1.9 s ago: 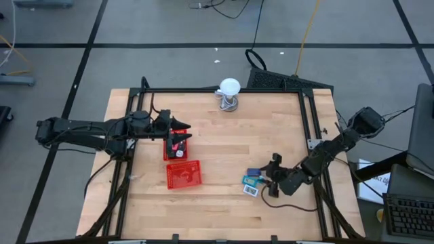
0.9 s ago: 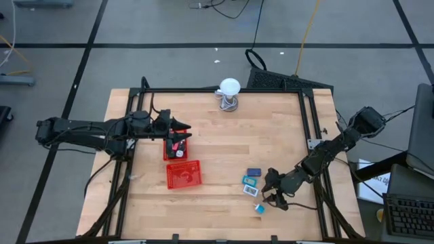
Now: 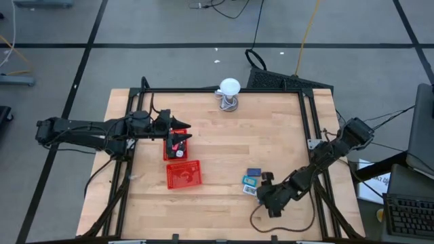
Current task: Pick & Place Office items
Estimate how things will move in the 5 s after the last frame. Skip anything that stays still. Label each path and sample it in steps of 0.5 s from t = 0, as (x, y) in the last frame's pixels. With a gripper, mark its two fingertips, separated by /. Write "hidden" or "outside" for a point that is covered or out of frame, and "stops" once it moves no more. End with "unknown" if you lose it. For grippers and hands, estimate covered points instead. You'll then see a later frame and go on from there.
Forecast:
small teal bottle with white cap: (260, 205) (260, 195) (260, 185) (251, 167) (244, 155) (243, 154) (242, 153) (242, 153) (241, 154) (222, 139) (187, 134)
robot's left gripper: (191, 126)/(192, 135) (191, 127)/(192, 134) (192, 126)/(192, 133) (191, 120)/(193, 127) (210, 138)/(211, 146) (229, 145)/(230, 159) (240, 146)/(241, 159) (242, 145)/(243, 157) (242, 150)/(242, 156) (221, 136)/(223, 142) (184, 129)/(187, 134)
robot's right gripper: (259, 204)/(258, 195) (262, 195)/(261, 187) (264, 192)/(262, 186) (247, 170)/(247, 164) (242, 157)/(243, 151) (242, 156)/(242, 150) (240, 156)/(241, 150) (240, 156)/(240, 150) (240, 158)/(240, 152) (240, 163)/(240, 150) (240, 163)/(240, 150)

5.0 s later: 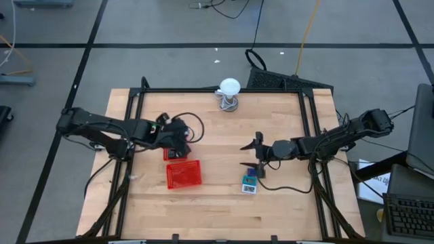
small teal bottle with white cap: (187, 134) hidden hidden hidden hidden (174, 140) stops
robot's left gripper: (184, 129)/(187, 134) (170, 136)/(174, 139) (169, 134)/(174, 137) (169, 135)/(176, 138) (172, 134)/(179, 139) (182, 133)/(187, 137) (183, 137)/(185, 144) (181, 148)/(182, 155) (175, 143)/(175, 152) stops
robot's right gripper: (240, 163)/(240, 150) (240, 162)/(240, 150) (240, 162)/(240, 150) (240, 162)/(240, 150) (240, 162)/(240, 150) (240, 162)/(240, 150) (247, 160)/(247, 147) (255, 175)/(253, 163) (259, 176)/(258, 165) (257, 178)/(256, 167) (256, 176)/(256, 170)

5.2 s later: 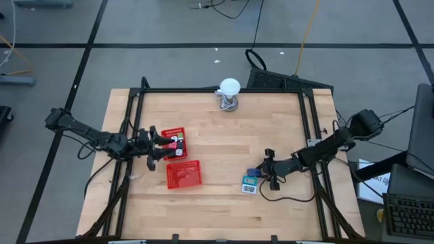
dark blue stamp: (254, 172) (250, 163) (246, 158) (241, 157) (236, 157) (233, 158) (233, 158) (234, 157) (224, 160) (210, 165) (195, 170)
robot's left gripper: (175, 141)/(175, 149) (174, 136)/(175, 141) (172, 130)/(175, 134) (186, 140)/(187, 144) (213, 151)/(217, 161) (227, 151)/(233, 160) (230, 153)/(235, 160) (233, 156)/(235, 158) (227, 154)/(228, 156) (209, 170)/(209, 174) (193, 177)/(194, 179)
robot's right gripper: (256, 176)/(256, 169) (253, 167)/(252, 160) (249, 162)/(249, 155) (243, 160)/(243, 153) (236, 160)/(236, 153) (235, 161)/(235, 154) (235, 161)/(236, 154) (235, 161)/(236, 154) (238, 161)/(240, 151) (247, 157)/(249, 147) (247, 157)/(249, 147)

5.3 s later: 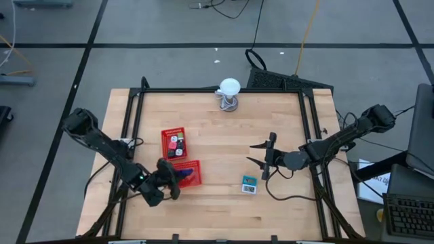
teal stamp: (250, 180) (250, 180) (250, 180) (250, 180) (248, 175) (247, 173) (245, 172) (243, 171) (233, 164) (231, 162) (230, 161)
robot's left gripper: (186, 173)/(187, 175) (184, 173)/(186, 176) (185, 176)/(188, 181) (190, 171)/(192, 178) (190, 157)/(193, 163) (191, 154)/(193, 160) (191, 154)/(193, 160) (191, 154)/(193, 160) (193, 153)/(196, 159) (205, 156)/(207, 161) (221, 161)/(223, 168)
robot's right gripper: (247, 157)/(250, 147) (247, 157)/(250, 147) (247, 166)/(248, 156) (251, 175)/(251, 166) (250, 181)/(250, 173) (250, 177)/(250, 168) (249, 175)/(248, 168) (245, 173)/(244, 167) (236, 166)/(236, 160) (233, 164)/(233, 158) (231, 164)/(231, 157)

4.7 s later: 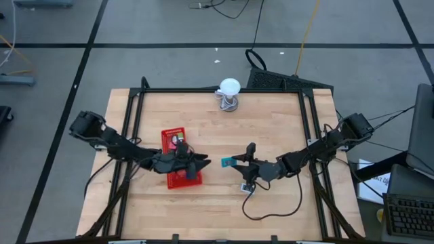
teal stamp: (229, 162) (231, 161) (231, 161) (231, 164) (230, 170) (230, 165) (230, 162) (231, 161) (229, 158) (207, 171) (192, 173)
robot's left gripper: (208, 156)/(210, 161) (225, 160)/(228, 167) (225, 158)/(228, 165) (225, 159)/(228, 166) (229, 158)/(230, 167) (228, 159)/(230, 167) (228, 159)/(230, 166) (228, 160)/(229, 164) (227, 158)/(227, 160) (205, 170)/(205, 173) (185, 174)/(185, 177)
robot's right gripper: (232, 164)/(232, 157) (233, 162)/(233, 156) (233, 162)/(234, 156) (233, 168)/(234, 161) (233, 173)/(233, 166) (232, 167)/(232, 160) (233, 164)/(234, 158) (233, 164)/(234, 158) (232, 167)/(236, 155) (243, 162)/(246, 149) (247, 159)/(251, 147)

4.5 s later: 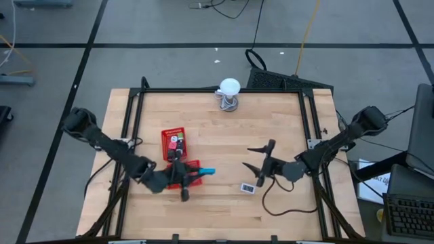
teal stamp: (207, 171) (192, 173) (181, 174) (179, 176) (182, 180) stops
white stamp: (248, 188) (248, 188) (248, 188) (248, 188) (248, 188) (248, 188) (248, 188) (248, 188) (248, 180) (242, 167) (236, 165)
robot's left gripper: (205, 170)/(205, 173) (185, 174)/(185, 177) (176, 173)/(178, 176) (174, 176)/(175, 179) (174, 178)/(175, 182) (174, 177)/(176, 183) (180, 172)/(182, 178) (186, 163)/(190, 170) (194, 159)/(196, 164) (204, 159)/(208, 165) (223, 160)/(227, 168)
robot's right gripper: (243, 162)/(246, 149) (247, 159)/(251, 147) (247, 159)/(251, 147) (247, 159)/(251, 147) (247, 159)/(251, 147) (245, 183)/(245, 171) (247, 195)/(247, 183) (248, 191)/(248, 180) (249, 184)/(249, 177) (241, 169)/(241, 162) (236, 168)/(236, 161)

